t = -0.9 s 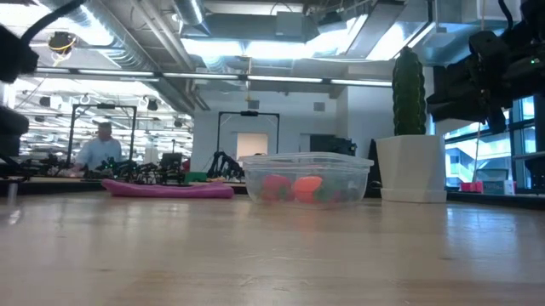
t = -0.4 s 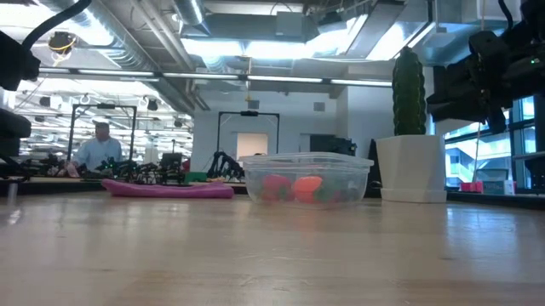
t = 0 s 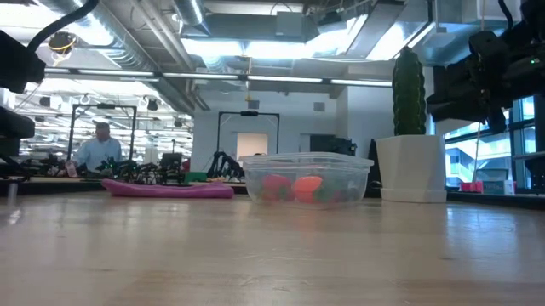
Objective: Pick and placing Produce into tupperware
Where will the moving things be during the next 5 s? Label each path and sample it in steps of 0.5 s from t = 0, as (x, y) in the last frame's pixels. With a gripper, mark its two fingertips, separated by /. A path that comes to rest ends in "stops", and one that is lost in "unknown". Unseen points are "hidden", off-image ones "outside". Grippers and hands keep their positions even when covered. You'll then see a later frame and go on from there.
robot's left gripper: outside (25, 169)/outside (310, 31)/(311, 21) (296, 100)/(302, 98) (289, 173)/(294, 174) (298, 150)/(305, 150) (298, 41)/(302, 38) outside outside (150, 56)/(153, 55) (152, 74)/(154, 73)
robot's right gripper: (426, 103)/(430, 115) (426, 103)/(430, 115) (426, 103)/(430, 114) (426, 103)/(430, 114) (426, 103)/(430, 115) (427, 107)/(432, 118) (427, 104)/(431, 116) (421, 72)/(423, 84) (421, 79)/(425, 88) (424, 90)/(432, 94) (420, 97)/(426, 101)

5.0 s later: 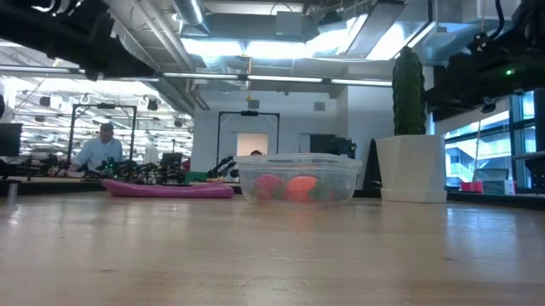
robot's left gripper: (152, 74)/(154, 73) (149, 74)/(149, 73) (149, 94)/(149, 94) stops
robot's right gripper: (420, 97)/(426, 101) (414, 103)/(420, 109) stops

